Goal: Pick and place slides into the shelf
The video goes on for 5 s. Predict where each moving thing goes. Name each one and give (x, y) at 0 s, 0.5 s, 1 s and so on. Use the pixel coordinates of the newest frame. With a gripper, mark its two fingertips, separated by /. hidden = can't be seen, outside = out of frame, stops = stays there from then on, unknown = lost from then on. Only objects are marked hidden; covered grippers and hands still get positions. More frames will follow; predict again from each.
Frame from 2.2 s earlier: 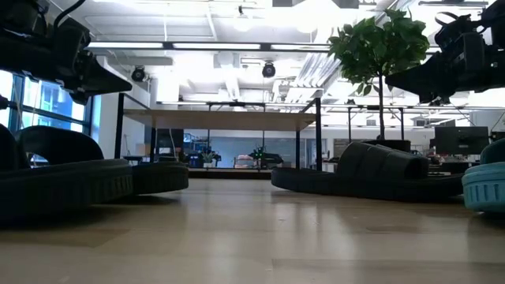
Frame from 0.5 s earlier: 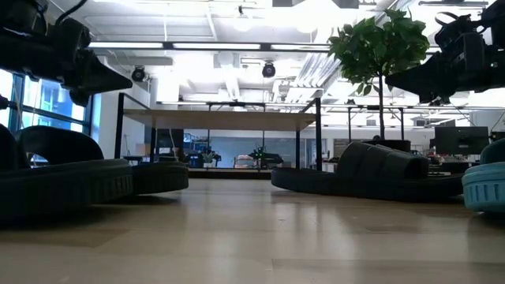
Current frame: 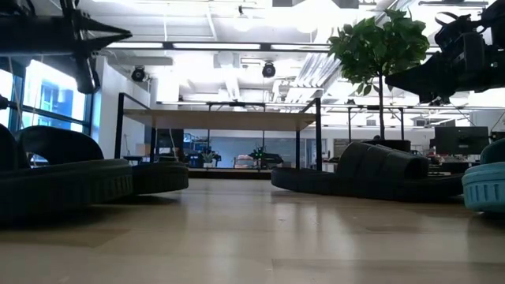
robot's left gripper: (133, 32)/(133, 32) outside outside outside outside outside outside outside outside outside outside

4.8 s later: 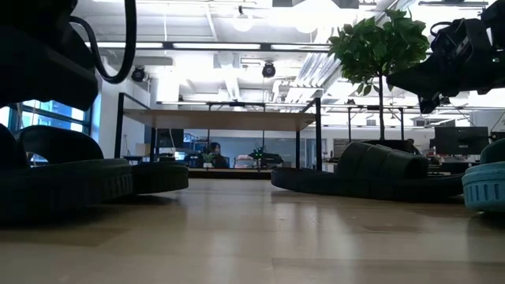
black slide sandal: (60, 185) (58, 171) hidden hidden hidden (222, 19) (216, 49) (200, 87) (186, 96) (181, 96) (179, 97)
robot's left gripper: outside outside outside outside outside outside (207, 47)/(207, 47) (201, 88)/(201, 88) (181, 87)/(181, 87) (188, 89)/(188, 89) (184, 95)/(184, 95)

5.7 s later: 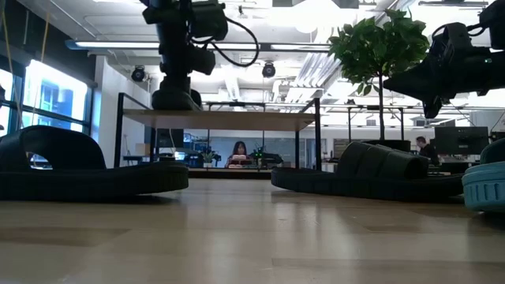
robot's left gripper: (179, 95)/(179, 95) (177, 95)/(177, 95) (181, 96)/(180, 97) (181, 93)/(180, 99) (182, 91)/(179, 102) (186, 74)/(183, 84) outside outside outside (138, 59)/(139, 59) (84, 94)/(86, 95)

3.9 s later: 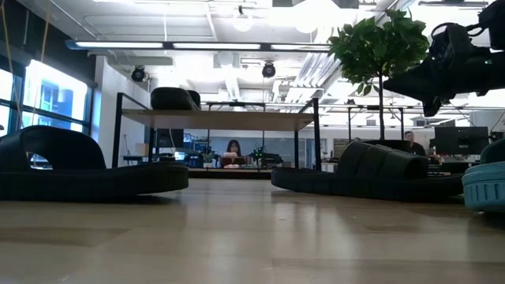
black slide sandal: (87, 168) (87, 168) (87, 168) (87, 168) (87, 168) (87, 168) (87, 165) (87, 158) hidden hidden hidden
robot's left gripper: outside (155, 39)/(156, 38) (95, 90)/(97, 91) (39, 103)/(50, 110) (52, 114)/(79, 129) (34, 129)/(56, 148) (46, 136)/(54, 143) (55, 137)/(56, 137) (144, 50)/(144, 50) outside outside

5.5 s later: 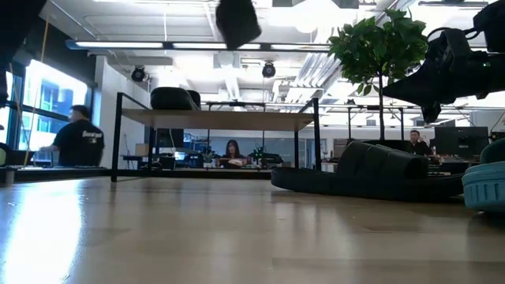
black slide sandal: (238, 23) (233, 75) (228, 94) (226, 97) (225, 97) (223, 97) (221, 98) (219, 99) stops
robot's left gripper: (231, 12)/(231, 12) (229, 66)/(229, 66) (224, 82)/(224, 82) (222, 83)/(222, 83) (222, 85)/(222, 85) (220, 89)/(220, 89) (218, 92)/(218, 93) (218, 95)/(217, 96) (218, 93)/(217, 98) (215, 91)/(213, 98) (223, 74)/(221, 81)

